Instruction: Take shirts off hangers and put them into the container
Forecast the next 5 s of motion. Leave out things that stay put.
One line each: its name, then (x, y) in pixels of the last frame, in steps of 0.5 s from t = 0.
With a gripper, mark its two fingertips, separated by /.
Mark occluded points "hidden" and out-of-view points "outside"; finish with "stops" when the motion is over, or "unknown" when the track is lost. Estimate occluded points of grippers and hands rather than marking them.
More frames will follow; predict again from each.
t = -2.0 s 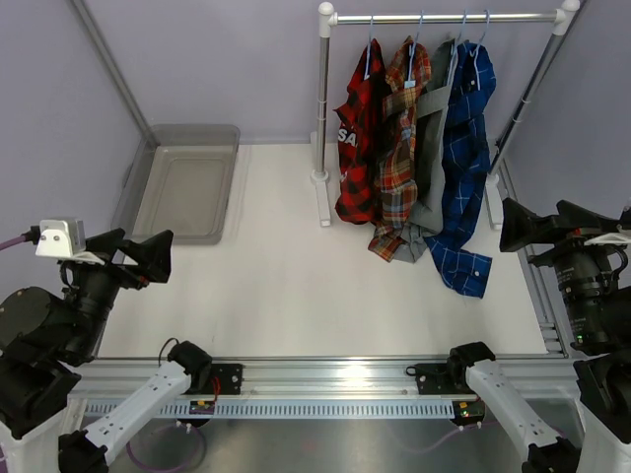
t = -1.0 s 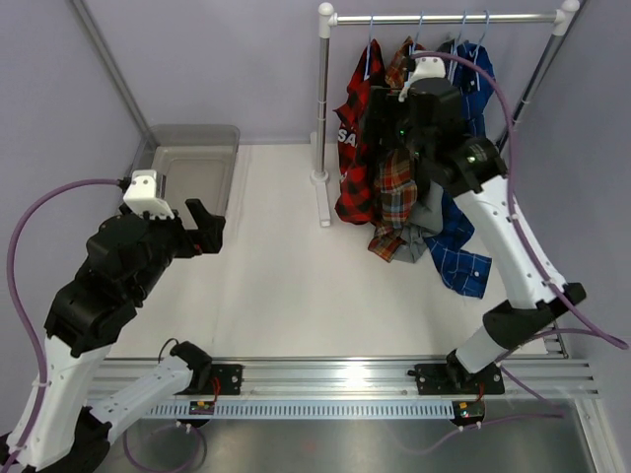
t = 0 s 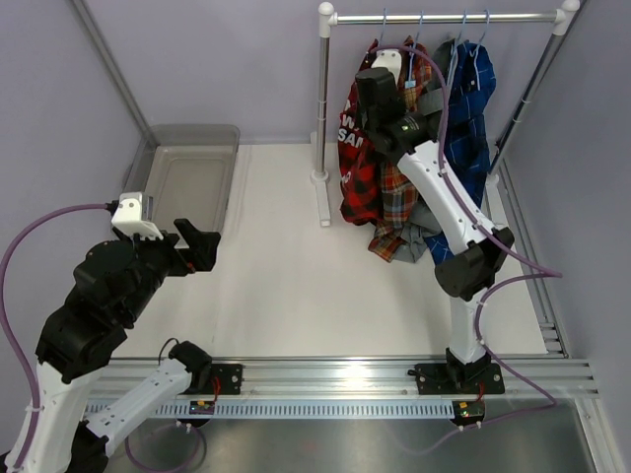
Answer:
red and black plaid shirt: (361, 144) (378, 157) (394, 169) (357, 212) (319, 254) (311, 263) (311, 261) (311, 257) (310, 265) stops
brown multicolour plaid shirt: (399, 154) (413, 165) (426, 177) (422, 172) (417, 167) stops
light blue wire hanger: (375, 69) (392, 75) (410, 81) (351, 126) (292, 172) (277, 182) (275, 182) (276, 178) (277, 181) (272, 194) (280, 205)
light blue wire hanger: (411, 71) (417, 74) (422, 77) stops
grey shirt: (428, 158) (437, 162) (446, 165) (442, 166) stops
blue plaid shirt: (464, 169) (474, 178) (483, 187) (481, 186) stops
robot's left gripper: (180, 235)/(219, 233) (182, 234)/(221, 232) (173, 207)/(215, 208) (169, 174)/(212, 179) (240, 156)/(278, 160) (283, 153)/(301, 157) (277, 152)/(278, 153) (270, 150)/(271, 150) (273, 155)/(275, 155) (257, 164)/(259, 164) (254, 178)/(256, 178)
robot's right gripper: (369, 112)/(369, 112) (385, 103)/(385, 103) (416, 153)/(416, 153) (362, 177)/(362, 177) (311, 222)/(311, 222) (310, 221)/(310, 221) (310, 219)/(331, 198) (310, 213)/(343, 197) (297, 202)/(316, 200) (315, 201)/(315, 201) (362, 198)/(362, 198)

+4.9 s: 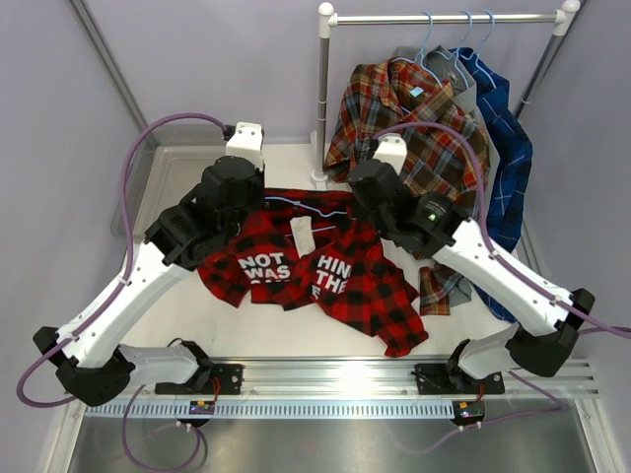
red and black plaid shirt: (311, 263) (306, 267) (300, 275) (303, 282) (306, 283) (306, 282) (306, 281) (306, 281) (304, 280) stops
light blue wire hanger: (281, 205) (276, 205) (288, 210) (307, 219) (316, 222) (336, 200) (369, 157) (388, 112) (379, 96) (370, 93) (365, 90)
robot's left gripper: (255, 177)/(257, 177) (240, 174)/(241, 175) (260, 173)/(262, 173) (285, 178)/(287, 179) (303, 175)/(305, 175) (280, 168)/(318, 183) (221, 202)/(262, 206) (217, 235)/(256, 236) (222, 246)/(260, 247) (226, 251)/(264, 252) (233, 255)/(271, 256)
robot's right gripper: (359, 198)/(359, 198) (355, 212)/(355, 212) (364, 211)/(390, 199) (358, 227)/(386, 203) (330, 228)/(337, 221) (348, 233)/(348, 233) (391, 201)/(391, 201) (391, 120)/(391, 120) (375, 97)/(375, 97) (369, 106)/(369, 106) (357, 123)/(394, 117)

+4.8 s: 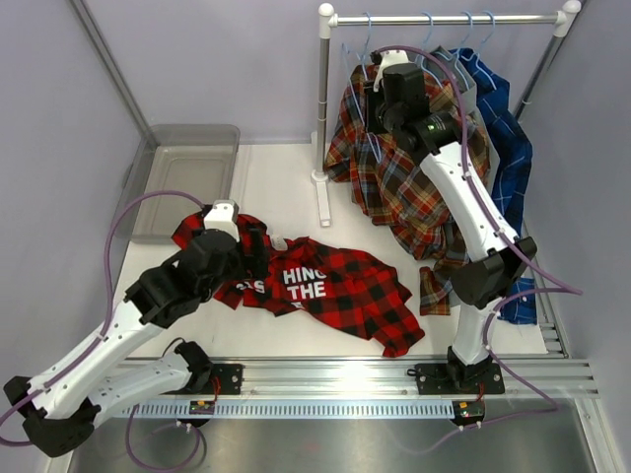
red and black plaid shirt: (301, 279) (301, 279) (302, 279) (295, 261) (227, 163) (191, 136) (180, 164) (190, 188) (186, 193) (182, 191) (179, 189)
robot's left gripper: (231, 254)/(268, 255) (245, 263)/(282, 264) (257, 276)/(289, 275) (282, 273)/(282, 273) (238, 147)/(239, 147) (114, 42)/(114, 42) (144, 98)/(144, 97) (185, 161)/(186, 161) (166, 163)/(191, 143) (166, 172)/(201, 162) (182, 212)/(219, 208)
robot's right gripper: (364, 117)/(375, 115) (387, 132)/(429, 126) (413, 198)/(452, 192) (412, 227)/(448, 218) (414, 243)/(448, 232) (407, 238)/(441, 230) (398, 234)/(432, 228) (402, 236)/(436, 230) (406, 180)/(445, 178) (428, 108)/(469, 112) (421, 100)/(457, 95)

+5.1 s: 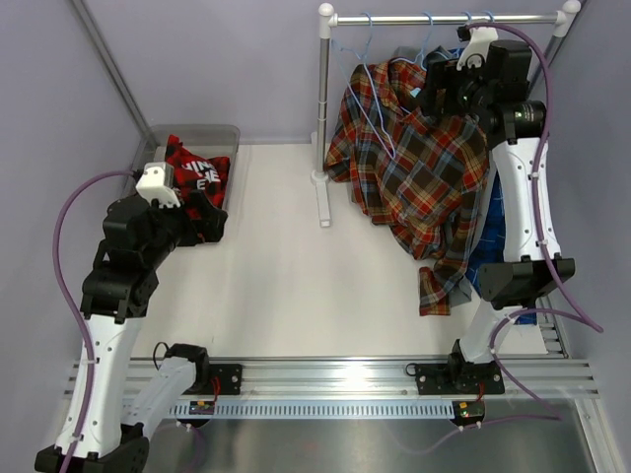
brown multicolour plaid shirt: (416, 166) (408, 169) (408, 169) (420, 176) (419, 214) (407, 226) (395, 239) (379, 235) (366, 242) (353, 250) (351, 257)
light blue wire hanger: (420, 81) (412, 84) (412, 84) (430, 97) (424, 153) (387, 174) (351, 194) (332, 189) (318, 185) (304, 181) (308, 184)
robot's left gripper: (188, 214)/(225, 212) (193, 217)/(230, 216) (194, 218)/(230, 216) (194, 214)/(230, 213) (203, 190)/(239, 189) (252, 168)/(286, 175) (305, 164)/(343, 175) (325, 156)/(333, 158) (311, 118)/(312, 118) (267, 129)/(269, 129) (308, 148)/(309, 148)
robot's right gripper: (417, 99)/(452, 92) (412, 114)/(425, 110) (425, 104)/(426, 104) (450, 105)/(451, 104) (446, 198)/(447, 198) (419, 242)/(420, 242) (376, 224)/(377, 223) (352, 215)/(353, 215) (354, 184)/(359, 177) (346, 189)/(369, 162) (340, 194)/(367, 187)

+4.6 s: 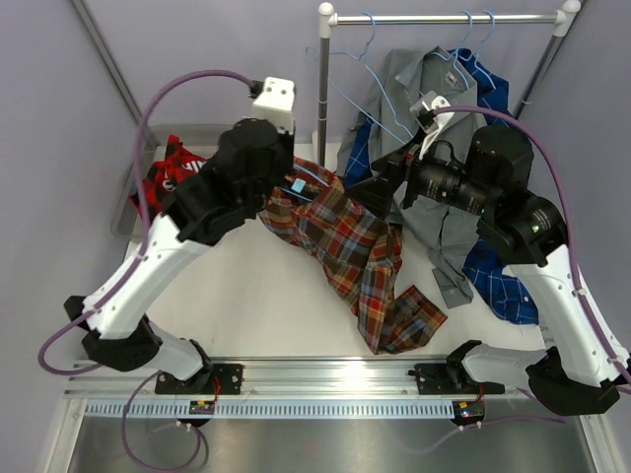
brown multicolour plaid shirt: (350, 252) (351, 259) (352, 264) (350, 262) (348, 252) (344, 250) (341, 250) (338, 256) (333, 264) stops
light blue wire hanger: (301, 179) (311, 185) (317, 189) (314, 187) (309, 186) (303, 188) (298, 192) (298, 200) (312, 208) (301, 214) (320, 210)
robot's left gripper: (284, 136)/(285, 137) (307, 148)/(308, 148) (306, 152)/(307, 152) (295, 152)/(297, 152) (269, 154)/(270, 154) (261, 168)/(262, 168) (249, 166)/(251, 166) (252, 168)/(253, 168) (279, 166)/(280, 166) (265, 169)/(266, 169) (310, 162)/(311, 163)
robot's right gripper: (347, 189)/(371, 164) (332, 201)/(360, 198) (337, 199)/(361, 205) (352, 199)/(352, 199) (391, 201)/(391, 201) (388, 201)/(388, 201) (384, 206)/(384, 206) (368, 230)/(368, 230) (354, 253)/(373, 249) (396, 215)/(431, 203) (354, 217)/(381, 198)

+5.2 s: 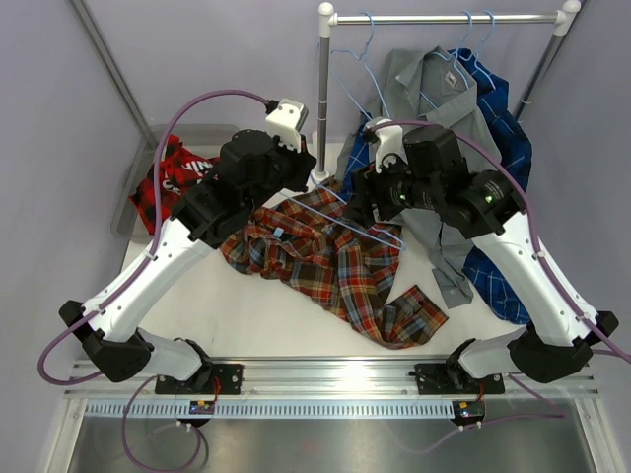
light blue wire hanger: (368, 86) (368, 86) (368, 86) (361, 84) (351, 83) (341, 81) (349, 84) (348, 83) (348, 85) (347, 86) (354, 85)
light blue wire hanger: (333, 207) (335, 207) (339, 209) (348, 186) (357, 150) (366, 115) (368, 130) (372, 132) (375, 119) (420, 112) (409, 103)
robot's left gripper: (313, 159)/(315, 159) (315, 156)/(316, 157) (295, 153)/(333, 166) (251, 183)/(290, 190) (237, 217)/(273, 220) (236, 217)/(272, 219) (236, 218)/(273, 221) (240, 220)/(276, 222) stops
robot's right gripper: (344, 213)/(365, 199) (339, 212)/(344, 208) (344, 215)/(344, 215) (374, 213)/(374, 213) (394, 147)/(394, 147) (377, 119)/(377, 119) (370, 140)/(370, 140) (376, 142)/(376, 142) (375, 138)/(375, 138) (426, 131)/(426, 131) (407, 108)/(407, 108)

